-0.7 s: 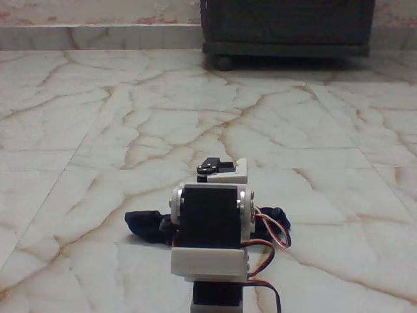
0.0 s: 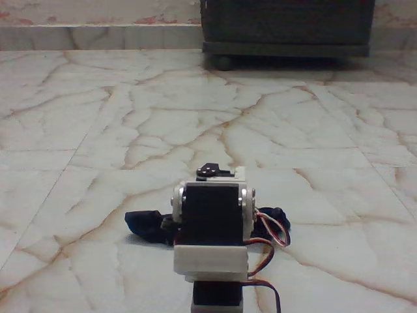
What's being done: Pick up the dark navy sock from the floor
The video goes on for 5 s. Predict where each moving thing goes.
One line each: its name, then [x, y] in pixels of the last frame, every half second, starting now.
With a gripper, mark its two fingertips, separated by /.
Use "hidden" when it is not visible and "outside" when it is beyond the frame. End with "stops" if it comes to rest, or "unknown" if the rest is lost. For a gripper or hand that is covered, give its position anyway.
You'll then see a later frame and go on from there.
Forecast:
dark navy sock: [208, 228] [208, 228] [208, 228] [208, 228] [208, 228] [209, 227] [214, 223] [224, 215] [233, 197] [238, 179] [237, 181]
gripper: [234, 181]/[234, 181] [234, 172]/[234, 172] [236, 185]/[236, 185] [244, 225]/[244, 220] [246, 259]/[246, 255] [237, 259]/[237, 258] [235, 242]/[235, 242] [232, 219]/[232, 219] [241, 188]/[241, 188] [238, 165]/[238, 165] [236, 166]/[236, 166]

